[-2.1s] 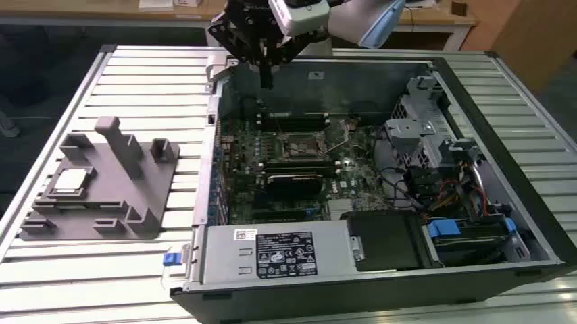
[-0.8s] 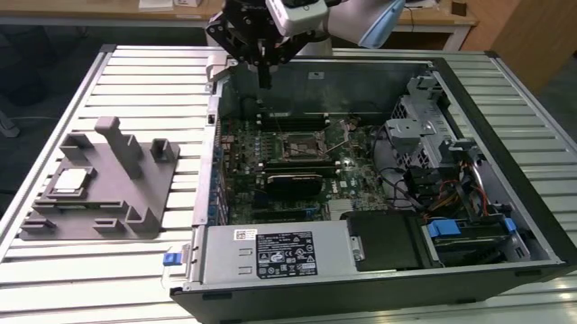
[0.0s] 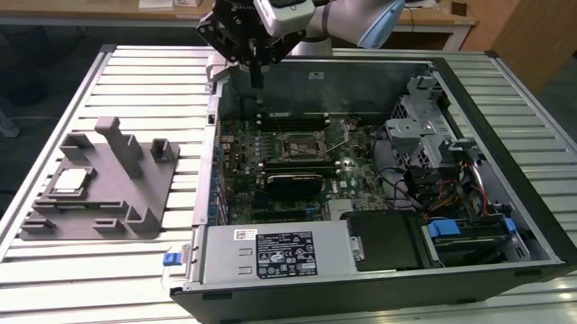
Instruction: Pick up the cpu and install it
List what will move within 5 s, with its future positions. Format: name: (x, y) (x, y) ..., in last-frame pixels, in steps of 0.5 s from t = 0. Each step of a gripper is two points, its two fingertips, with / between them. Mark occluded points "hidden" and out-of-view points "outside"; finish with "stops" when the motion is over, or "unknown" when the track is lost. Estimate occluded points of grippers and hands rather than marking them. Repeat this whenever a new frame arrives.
gripper: (257, 84)/(257, 84) (251, 84)/(251, 84) (244, 85)/(243, 85) (238, 85)/(237, 85) (232, 85)/(232, 85) (227, 85)/(227, 85) (221, 85)/(221, 85) (215, 85)/(215, 85) (210, 85)/(209, 85) (205, 85)/(204, 85) (200, 85)/(199, 85)

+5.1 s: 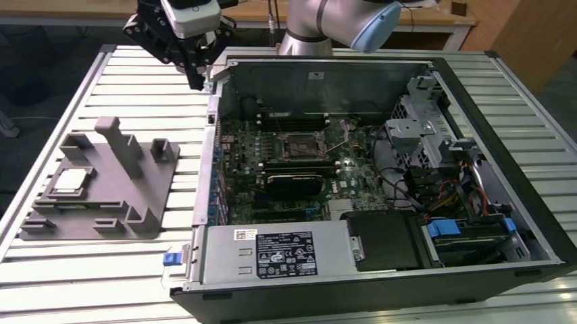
gripper: (198, 85)/(198, 85) (195, 86)/(194, 86) (191, 86)/(190, 86) (187, 86)/(186, 86) (182, 86)/(182, 86) (178, 86)/(177, 86) (174, 86)/(173, 86) (169, 87)/(169, 87) (165, 87)/(164, 87) (159, 89)/(158, 89) (152, 91)/(151, 91)

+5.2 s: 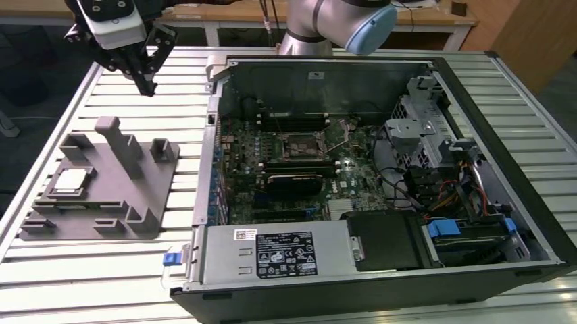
gripper: (150, 91)/(149, 91) (145, 93)/(144, 93) (140, 95)/(140, 95) (136, 97)/(136, 97) (132, 99)/(132, 99) (128, 101)/(128, 101) (123, 103)/(123, 103) (119, 104)/(119, 104) (117, 106)/(116, 106) (114, 108)/(113, 108) (110, 111)/(110, 111)

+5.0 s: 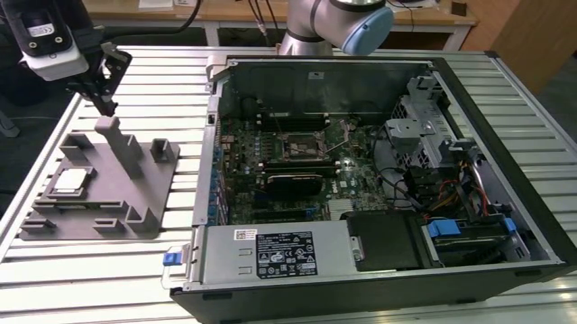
gripper: (110, 111)/(110, 111) (107, 113)/(107, 113) (104, 116)/(103, 116) (101, 118)/(100, 118) (97, 121)/(97, 121) (94, 124)/(93, 124) (90, 126)/(90, 126) (86, 129)/(86, 129) (83, 132)/(82, 132) (79, 135)/(79, 135) (75, 138)/(75, 138)

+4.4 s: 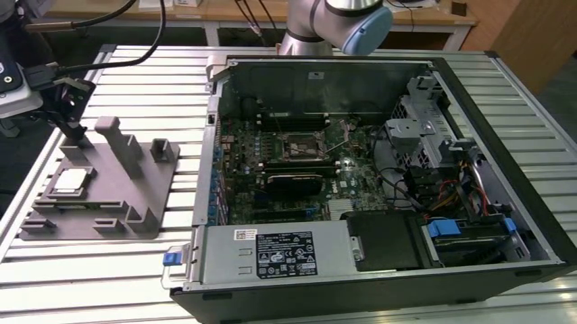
gripper: (80, 134)/(79, 134) (76, 137)/(75, 137) (72, 139)/(71, 139) (67, 141)/(66, 141) (62, 143)/(61, 143) (59, 144)/(58, 144) stops

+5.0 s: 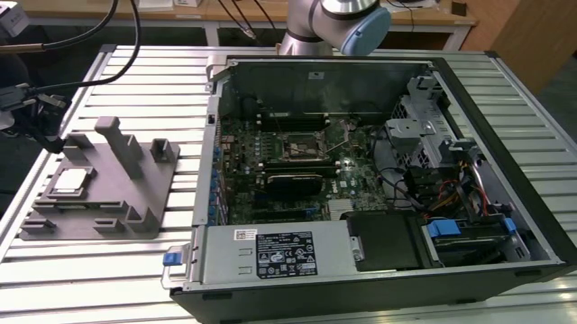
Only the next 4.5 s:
gripper: (59, 147)/(58, 147) (59, 151)/(58, 151) (59, 154)/(58, 154) (59, 158)/(59, 158) (61, 162)/(61, 162) (62, 165)/(62, 165) (63, 168)/(63, 168) (64, 171)/(64, 171) (64, 173)/(64, 173) (65, 176)/(65, 176)

